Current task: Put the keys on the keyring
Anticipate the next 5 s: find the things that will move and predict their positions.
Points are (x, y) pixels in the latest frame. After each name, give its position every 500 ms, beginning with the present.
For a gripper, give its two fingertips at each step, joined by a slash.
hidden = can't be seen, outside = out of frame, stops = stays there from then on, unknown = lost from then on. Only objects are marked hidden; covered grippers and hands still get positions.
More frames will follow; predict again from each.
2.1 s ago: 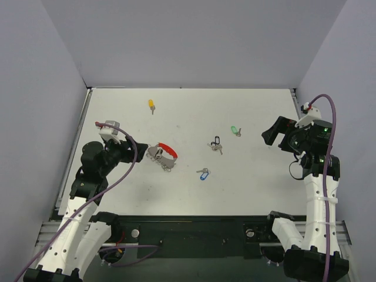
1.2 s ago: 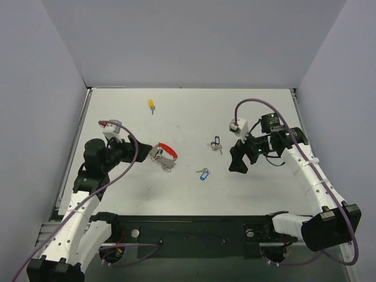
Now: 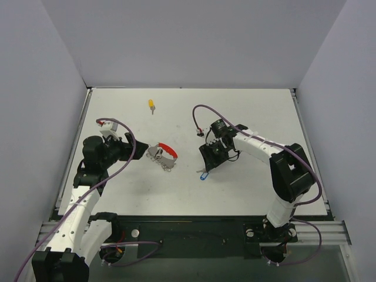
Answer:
key with blue tag: (203, 173) (203, 173) (203, 173) (203, 173) (203, 173) (210, 175) (222, 179) (220, 180) stops
robot's left gripper: (133, 145)/(147, 145) (133, 145)/(147, 145) (133, 145)/(147, 145) (133, 145)/(147, 145) (133, 145)/(147, 145) (139, 143)/(151, 144) (188, 164)/(193, 177) (210, 184)/(211, 190) (212, 179)/(214, 183) (215, 181)/(216, 184) (217, 180)/(218, 184)
robot's right gripper: (208, 170)/(214, 166) (208, 172)/(213, 169) (207, 172)/(211, 170) (207, 173)/(211, 171) (207, 173)/(210, 171) (208, 172)/(209, 171) (220, 169)/(219, 167) (221, 178)/(220, 176) stops

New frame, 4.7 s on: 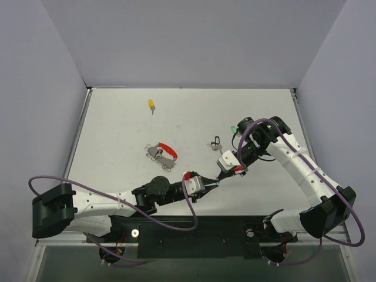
robot's left gripper: (217, 181)/(218, 185) (217, 179)/(218, 181) (217, 179)/(218, 180) (217, 179)/(217, 179) (216, 178)/(217, 179) (216, 179)/(216, 179) (214, 180)/(214, 180) (211, 179)/(211, 179) (212, 182)/(212, 182) stops

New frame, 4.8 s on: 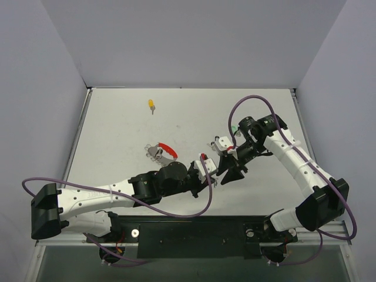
robot's left gripper: (214, 181)/(214, 181) (215, 180)/(215, 180) (215, 182)/(215, 182) (200, 182)/(203, 189) (208, 182)/(210, 187) (211, 179)/(213, 183) (213, 178)/(215, 181) (214, 180)/(214, 180) (212, 175)/(212, 175) (208, 184)/(208, 184) (211, 186)/(211, 186)

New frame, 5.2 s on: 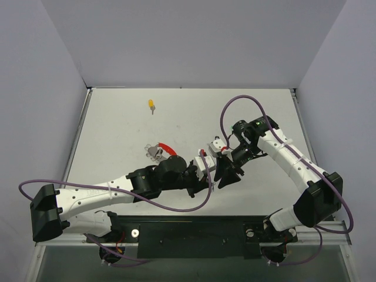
robot's left gripper: (212, 185)/(212, 185) (213, 184)/(213, 184) (213, 184)/(213, 184) (198, 185)/(201, 192) (209, 183)/(210, 186) (212, 183)/(213, 186) (212, 182)/(213, 183) (212, 181)/(213, 183) (212, 181)/(212, 183) stops

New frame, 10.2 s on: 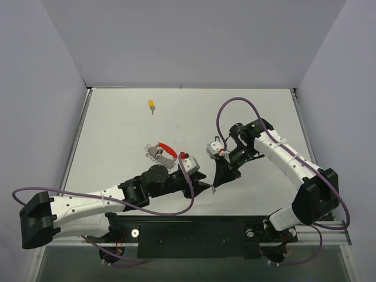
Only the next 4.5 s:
key with blue tag: (213, 190) (231, 182) (259, 176) (258, 169) (251, 161) (248, 156) (247, 154) stops
robot's left gripper: (206, 177)/(210, 185) (175, 156)/(188, 168) (163, 155)/(175, 168) stops
robot's right gripper: (215, 186)/(213, 185) (233, 179)/(233, 177) (262, 175)/(263, 174) (262, 168)/(263, 168) (253, 157)/(254, 156) (249, 151)/(250, 150) (246, 150)/(247, 149) stops

